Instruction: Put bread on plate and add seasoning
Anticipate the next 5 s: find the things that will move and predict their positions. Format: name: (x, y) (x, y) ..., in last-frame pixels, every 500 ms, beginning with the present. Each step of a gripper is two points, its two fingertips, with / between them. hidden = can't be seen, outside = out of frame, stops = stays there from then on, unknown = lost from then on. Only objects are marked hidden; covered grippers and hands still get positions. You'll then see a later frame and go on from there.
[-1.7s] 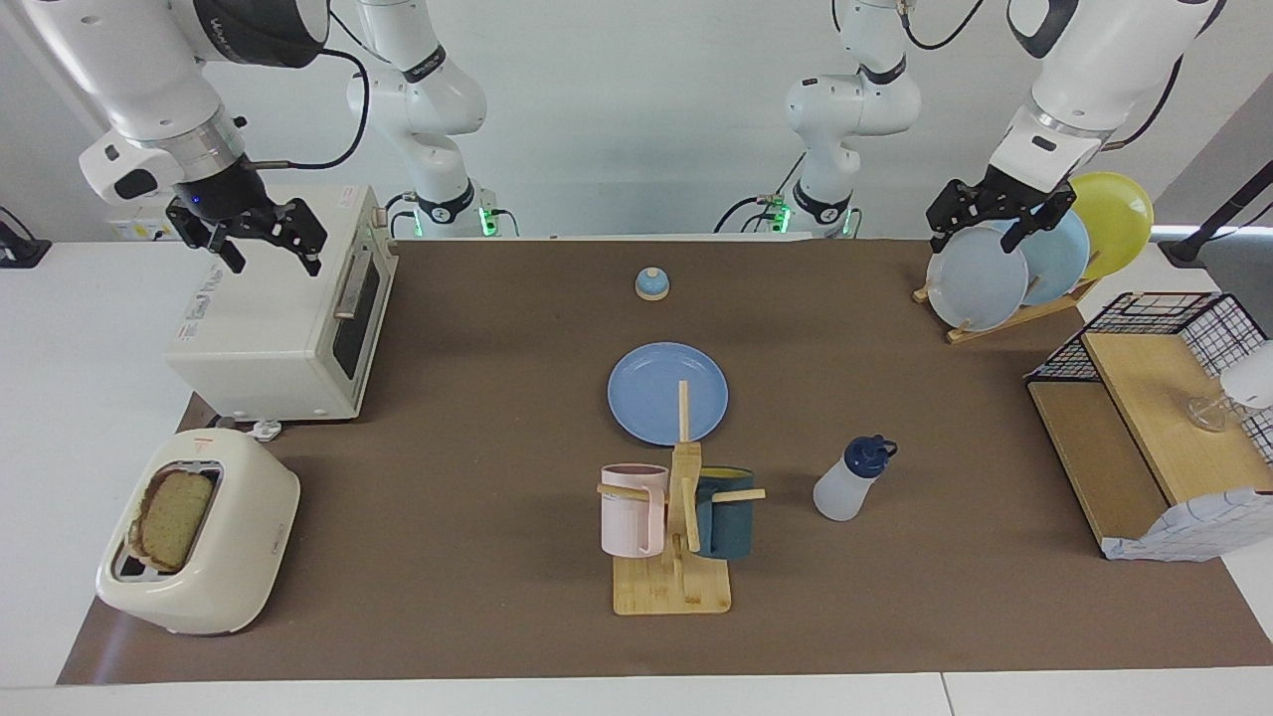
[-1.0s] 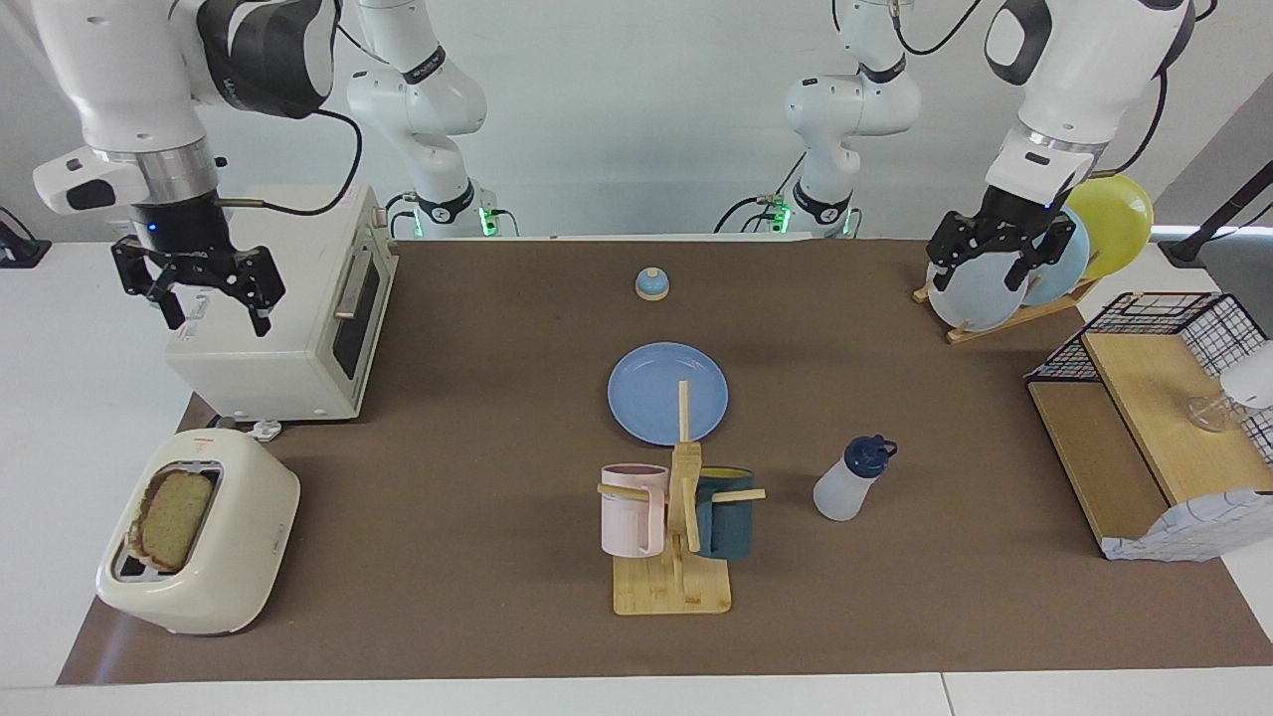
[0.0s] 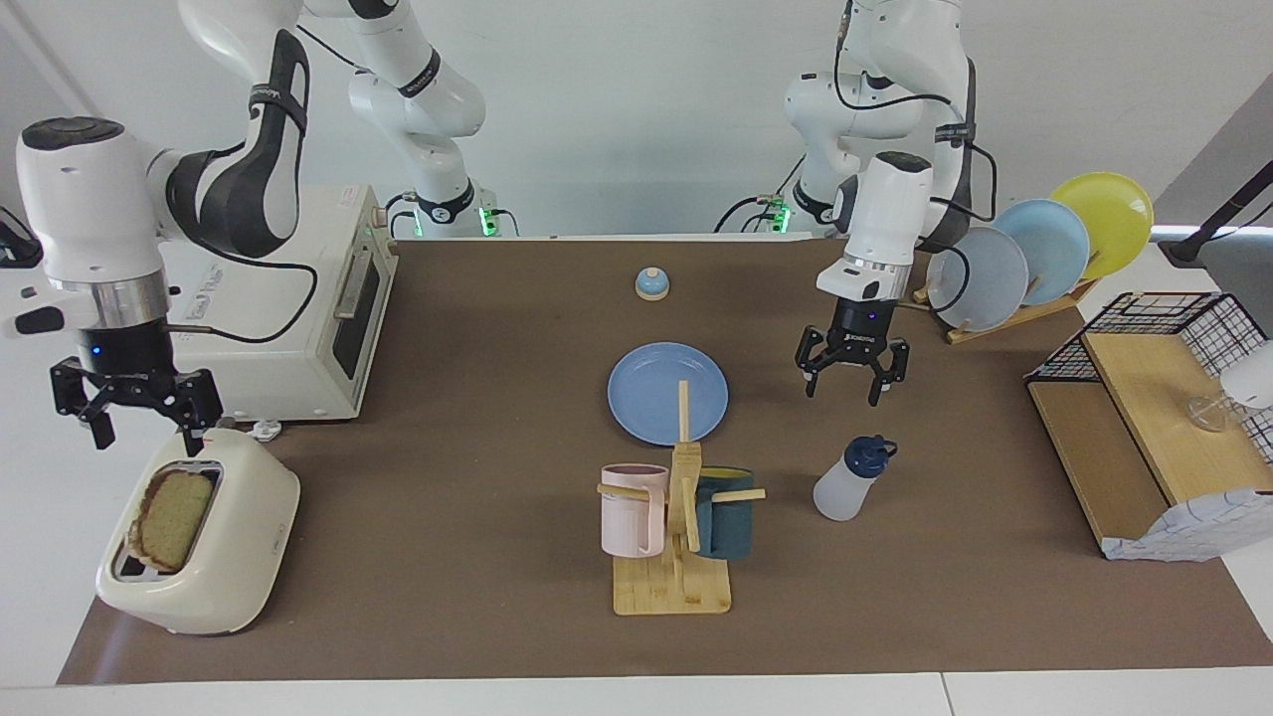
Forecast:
slice of bread: (175, 519) (175, 519) (175, 519) (175, 519) (171, 512) (224, 447) (317, 395) (535, 348) (651, 352) (687, 377) (699, 380)
seasoning bottle with blue cap: (851, 479) (851, 479) (851, 479) (851, 479) (851, 479) (851, 479) (851, 479) (851, 481) (867, 486) (882, 495) (885, 489)
robot's left gripper: (814, 396)/(872, 404) (804, 430)/(859, 436) (809, 448)/(866, 453) (820, 474)/(878, 474) (819, 481)/(877, 482) (820, 488)/(878, 487) (822, 490)/(880, 488) (835, 497)/(868, 496) (854, 501)/(887, 500) (870, 512)/(898, 511) (871, 505)/(902, 505)
robot's right gripper: (108, 447)/(191, 455) (103, 474)/(187, 481) (126, 491)/(189, 495) (146, 499)/(180, 500) (149, 490)/(158, 490) (206, 419)/(214, 418) (401, 343)/(407, 342) (538, 316)/(543, 315) (660, 330)/(665, 329) (680, 351)/(684, 350) (699, 353)/(703, 352)

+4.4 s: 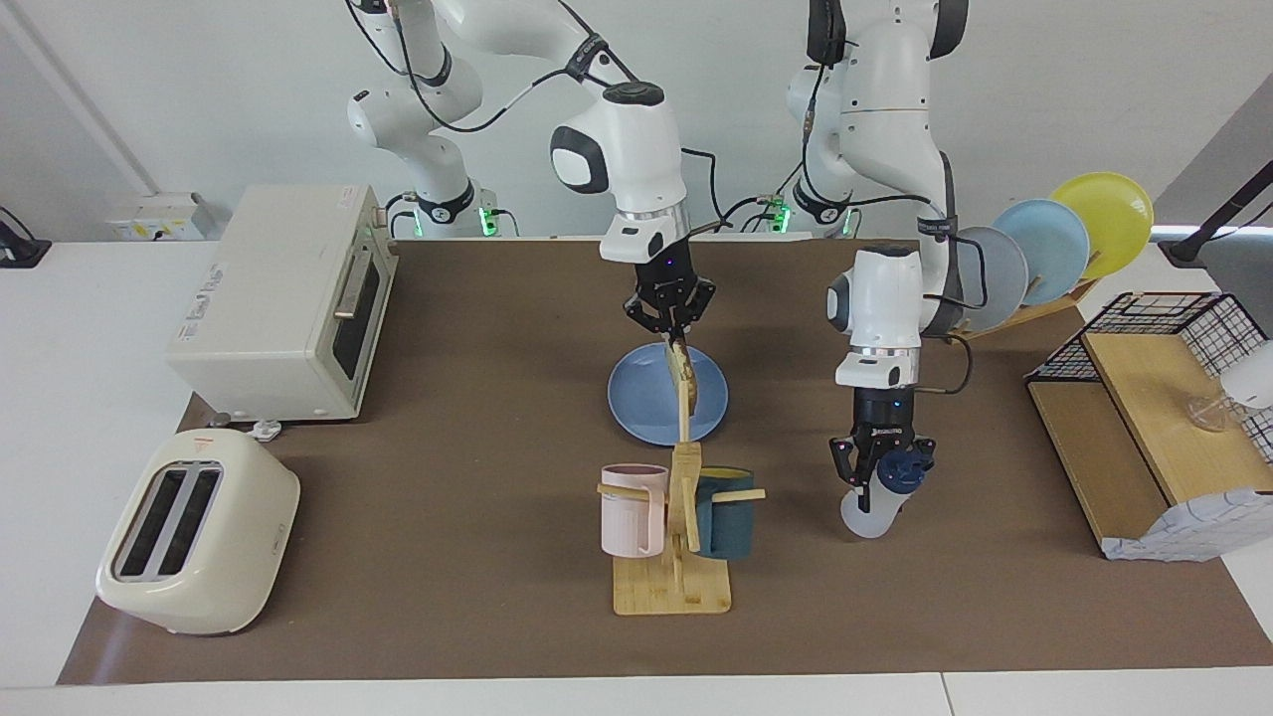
slice of bread: (684, 376) (698, 380) (702, 378) (698, 380) (687, 380) (671, 382) (657, 384) (650, 386) stops
seasoning bottle with blue cap: (881, 495) (885, 493) (887, 472) (885, 452) (916, 371) (910, 351) (905, 335) (905, 326) (898, 324) (854, 314) (821, 304)
robot's left gripper: (868, 511)/(896, 510) (871, 509)/(901, 508) (868, 482)/(900, 484) (874, 440)/(907, 447) (898, 378)/(929, 391) (890, 344)/(916, 361) (889, 335)/(913, 353) (889, 324)/(911, 344) (887, 323)/(908, 343) (854, 316)/(872, 338) (810, 303)/(824, 325)
robot's right gripper: (677, 351)/(682, 350) (694, 354)/(698, 353) (693, 355)/(697, 354) (677, 360)/(681, 359) (675, 356)/(679, 355) (663, 359)/(667, 358) (631, 371)/(636, 370) (611, 370)/(652, 365) (597, 374)/(653, 367) (617, 339)/(680, 333) (646, 274)/(712, 263)

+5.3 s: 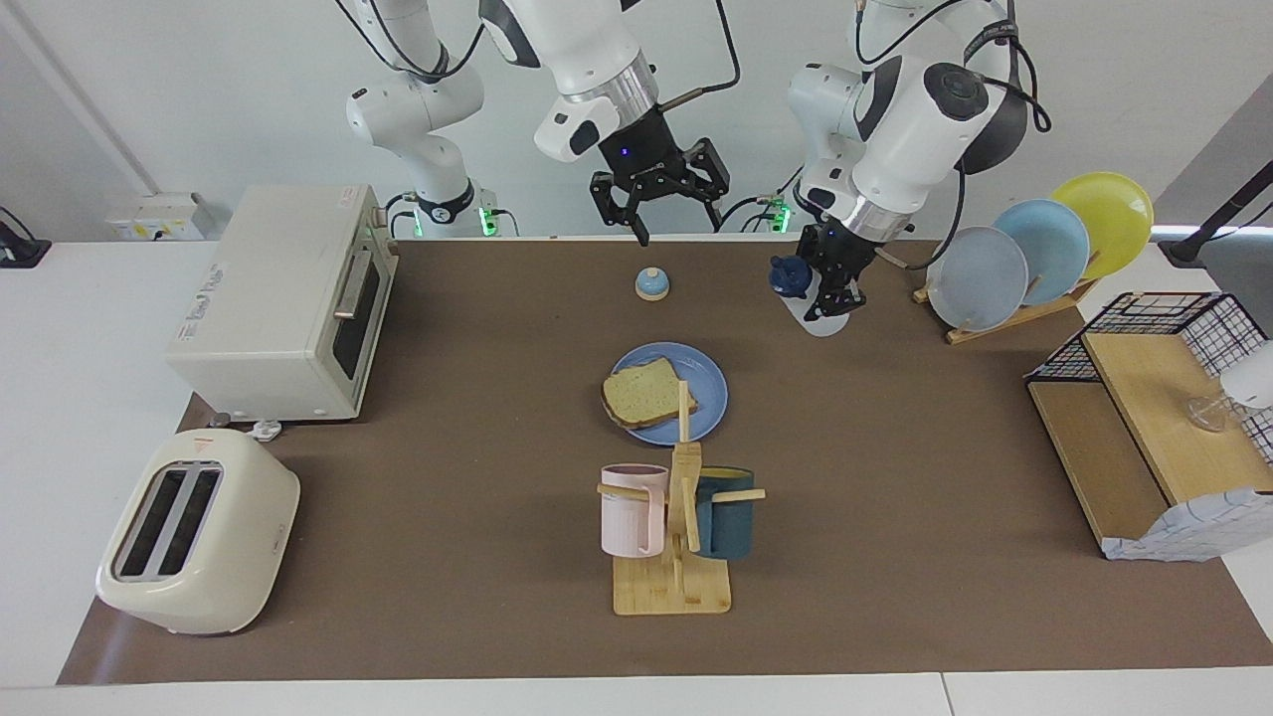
seasoning bottle with blue cap: (810, 298) (799, 291) (790, 287) stops
robot's left gripper: (800, 297)/(812, 319) (789, 291)/(800, 313) (779, 287)/(789, 309) stops
robot's right gripper: (650, 244)/(717, 228) (696, 247)/(748, 232) (736, 254)/(779, 241) (739, 255)/(775, 244) (741, 258)/(769, 250) (746, 258)/(763, 253) (749, 258)/(757, 256) (751, 257)/(754, 257) (746, 261)/(750, 260) (737, 266)/(745, 265) (658, 291)/(713, 286)

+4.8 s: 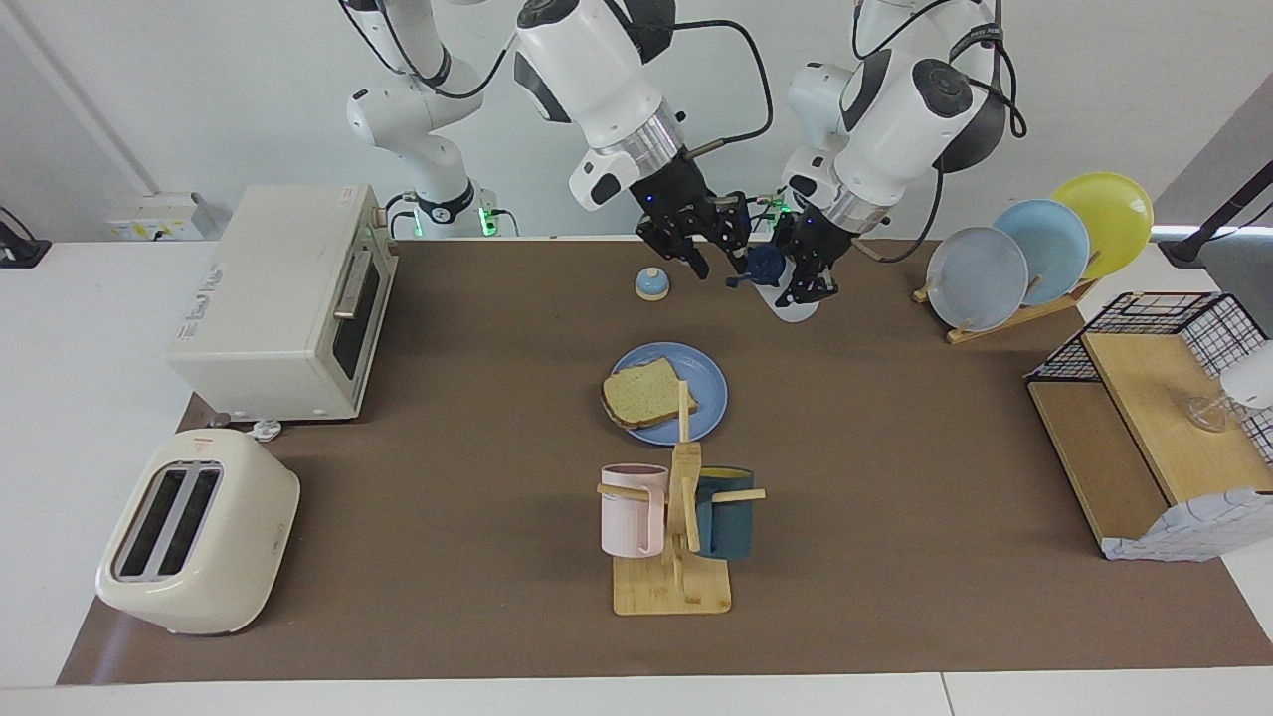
seasoning bottle with blue cap: (784, 282) (784, 282) (788, 291) (784, 300) (760, 315) (740, 327) (725, 336) (722, 338) (726, 338) (730, 338) (780, 364)
robot's left gripper: (771, 282)/(782, 304) (774, 285)/(784, 307) (787, 293)/(800, 314) (781, 301)/(793, 319) (758, 319)/(769, 335) (755, 328)/(761, 342) (738, 341)/(740, 354) (739, 341)/(736, 354) (736, 329)/(731, 341) (741, 338)/(735, 350) (808, 370)/(804, 384)
robot's right gripper: (711, 276)/(743, 272) (570, 313)/(633, 309) (391, 284)/(458, 290) (302, 251)/(371, 258) (274, 260)/(344, 268) (266, 261)/(338, 266) (258, 260)/(329, 265) stops

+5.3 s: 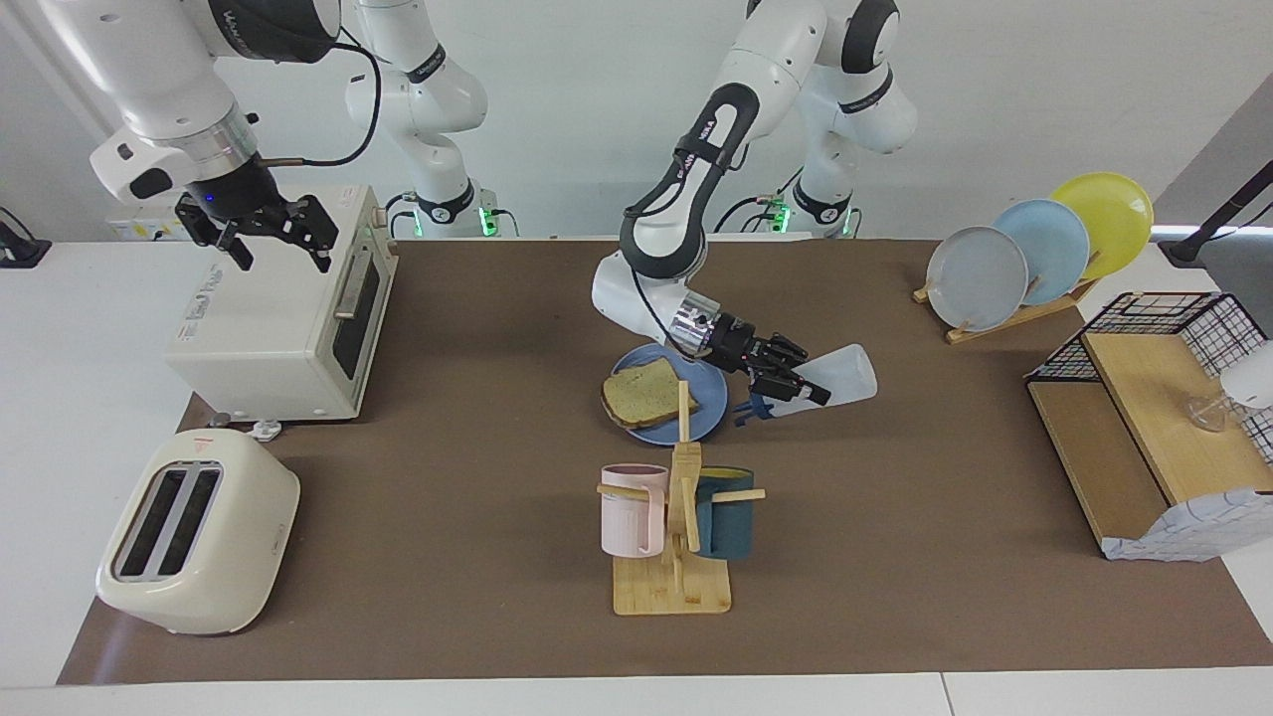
seasoning bottle with blue cap: (818, 384) (711, 339) (732, 344) (812, 391) (757, 371) (723, 353) (784, 385) (762, 382) (716, 352) (722, 335) (786, 345)
robot's left gripper: (833, 385)/(831, 399) (732, 343)/(723, 355) (744, 343)/(736, 355) (842, 396)/(840, 411) (756, 368)/(750, 381) (709, 331)/(700, 342) (811, 392)/(809, 407) (798, 393)/(795, 407) (723, 350)/(718, 362) (728, 331)/(727, 342) (811, 344)/(827, 354)

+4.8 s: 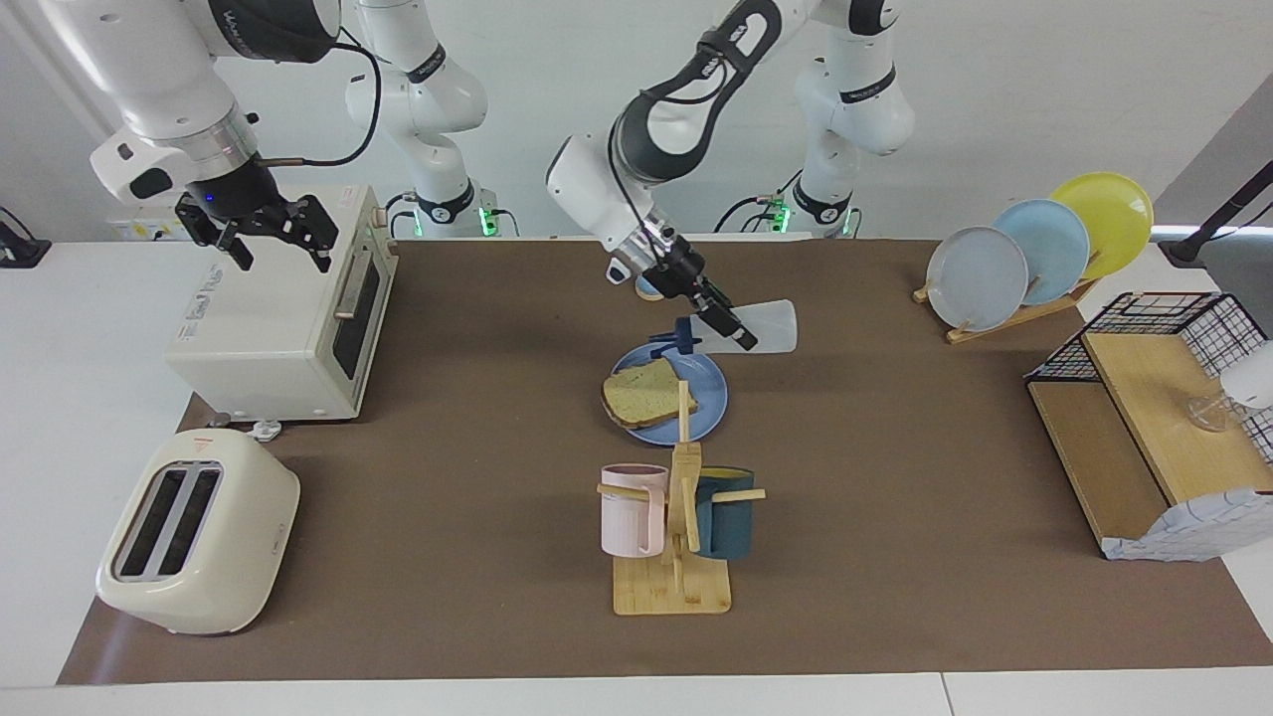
seasoning bottle with blue cap: (736, 330) (840, 362) (880, 405) (889, 421) (872, 429) (858, 442) (842, 456) stops
robot's left gripper: (760, 338)/(767, 348) (837, 366)/(860, 378) (868, 412)/(898, 423) (870, 434)/(902, 441) (857, 441)/(887, 445) (840, 463)/(869, 465) (824, 473)/(851, 475) (822, 475)/(849, 477) (818, 474)/(851, 476) (806, 466)/(864, 470) (807, 457)/(865, 461)

